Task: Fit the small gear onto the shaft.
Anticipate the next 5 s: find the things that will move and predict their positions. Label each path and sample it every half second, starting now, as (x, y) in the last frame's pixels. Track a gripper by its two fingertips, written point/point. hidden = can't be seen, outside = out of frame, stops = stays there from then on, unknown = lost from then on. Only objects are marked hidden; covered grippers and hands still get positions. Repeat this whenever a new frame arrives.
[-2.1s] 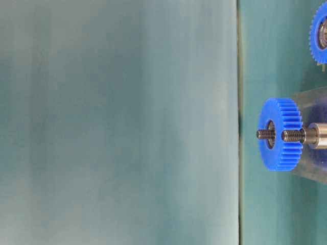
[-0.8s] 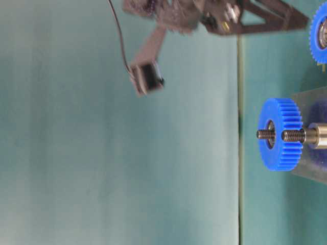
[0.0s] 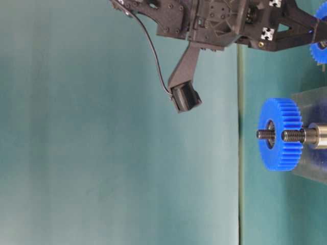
small blue gear: (324, 33) (299, 51) (282, 83) (281, 117) (288, 136) (303, 135) (304, 135) (305, 136) stops
robot's right gripper: outside/(309, 35) (325, 35)/(314, 35) (240, 122)/(235, 118) (267, 141)/(260, 136) (274, 140)/(266, 135) (277, 145)/(264, 136) (259, 153)/(258, 153) (276, 131)/(276, 131) (275, 86)/(275, 86) (280, 151)/(280, 151) (307, 64)/(307, 64)

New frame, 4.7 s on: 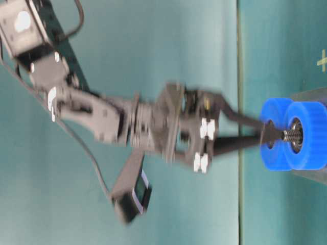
robot's right gripper: (283, 130)/(283, 130) (288, 53)/(288, 53) (254, 79)/(254, 79) (264, 143)/(264, 143) (290, 112)/(290, 112) (241, 165)/(241, 165) (277, 151)/(277, 151) (269, 92)/(269, 92) (233, 80)/(233, 80) (240, 47)/(240, 47) (241, 48)/(241, 48)

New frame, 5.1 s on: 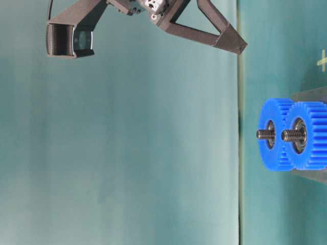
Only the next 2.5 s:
robot's right gripper: (241, 48)/(241, 48) (238, 58)/(238, 58) (241, 59)/(241, 59) stops

